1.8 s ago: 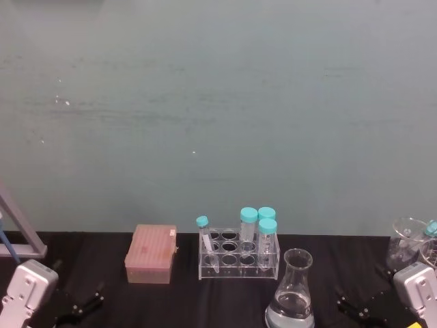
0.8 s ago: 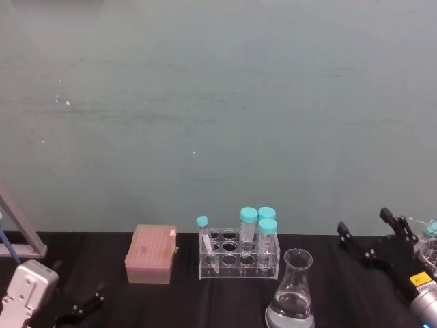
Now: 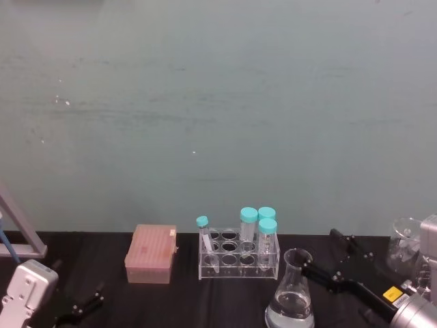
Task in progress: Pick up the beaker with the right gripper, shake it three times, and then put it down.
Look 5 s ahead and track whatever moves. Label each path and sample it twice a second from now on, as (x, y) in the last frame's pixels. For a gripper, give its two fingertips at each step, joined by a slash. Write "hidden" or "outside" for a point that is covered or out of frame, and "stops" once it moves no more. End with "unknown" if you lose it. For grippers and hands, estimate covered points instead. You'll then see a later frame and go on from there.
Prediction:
robot's right gripper: (298, 255)/(331, 236) (291, 273)/(324, 254) (283, 278)/(316, 259) (277, 277)/(310, 258) (273, 275)/(307, 258) (270, 273)/(304, 258) (271, 273)/(305, 259) (271, 273)/(305, 259) (272, 271)/(302, 259) (280, 268)/(295, 262) (294, 259)/(309, 253)

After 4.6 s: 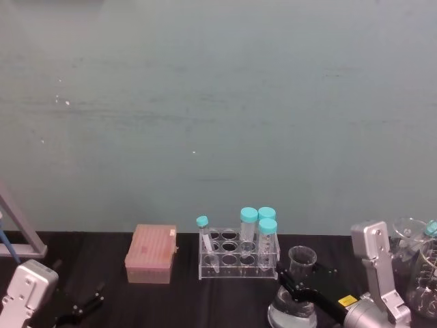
glass conical flask with clear liquid: (295, 293) (296, 287) (297, 281) (298, 275) (294, 275) (319, 266) (345, 257) (348, 258) (329, 271) (324, 276) (319, 282)
robot's right gripper: (280, 268)/(295, 262) (296, 253)/(312, 247) (303, 237)/(319, 231) (301, 236)/(311, 242) (301, 234)/(308, 244) (317, 232)/(333, 220) (323, 238)/(335, 221) (322, 232)/(338, 220) (307, 245)/(323, 237) (302, 252)/(318, 245) (302, 252)/(318, 245)

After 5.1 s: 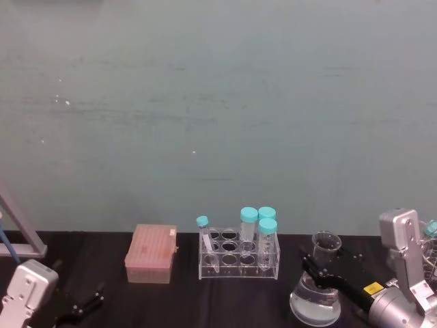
glass conical flask with clear liquid: (318, 283) (313, 284) (297, 287) (306, 287) (323, 285) (323, 285) (323, 284) (321, 285) (319, 286) (318, 286) (309, 284)
robot's right gripper: (302, 252)/(318, 245) (302, 252)/(318, 245) (292, 247)/(304, 252) (298, 245)/(308, 252) (311, 262)/(325, 248) (317, 261)/(328, 243) (308, 251)/(324, 240) (304, 252)/(319, 245) (302, 252)/(318, 244) (303, 252)/(318, 244) (299, 245)/(313, 243)

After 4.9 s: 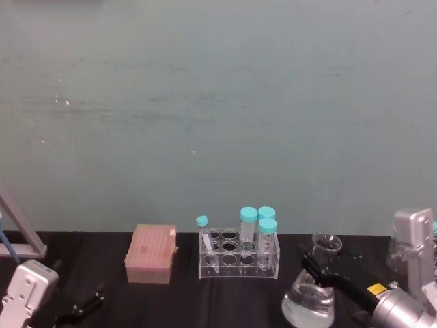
glass conical flask with clear liquid: (313, 286) (295, 276) (313, 278) (328, 272) (343, 264) (326, 273) (320, 279) (321, 279) (321, 279) (316, 280) (308, 282)
robot's right gripper: (300, 250)/(316, 244) (306, 227)/(312, 237) (305, 236)/(317, 239) (316, 246)/(330, 230) (316, 243)/(329, 226) (312, 236)/(328, 228) (306, 241)/(322, 234) (306, 241)/(322, 234) (306, 241)/(322, 234) (302, 246)/(318, 238) (293, 244)/(308, 236)

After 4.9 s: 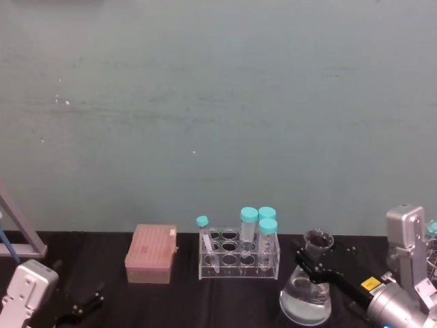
glass conical flask with clear liquid: (309, 282) (305, 284) (302, 287) (299, 290) (298, 292) (297, 293) (296, 293) stops
robot's right gripper: (294, 244)/(309, 236) (289, 250)/(304, 242) (287, 254)/(302, 246) (284, 256)/(299, 249) (282, 259)/(297, 252) (282, 258)/(297, 251) (280, 260)/(295, 253) (279, 261)/(293, 254) (279, 261)/(294, 254) (279, 261)/(294, 254) (274, 263)/(299, 251)

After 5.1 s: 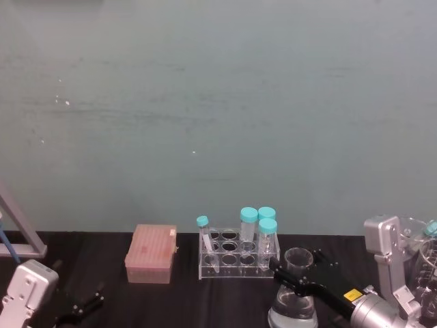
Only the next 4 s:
robot's right gripper: (273, 264)/(300, 251) (270, 265)/(303, 250) (270, 266)/(303, 250) (277, 261)/(310, 245) (288, 237)/(322, 224) (338, 222)/(379, 215) (345, 249)/(385, 243) (344, 255)/(384, 250) (344, 254)/(384, 249)

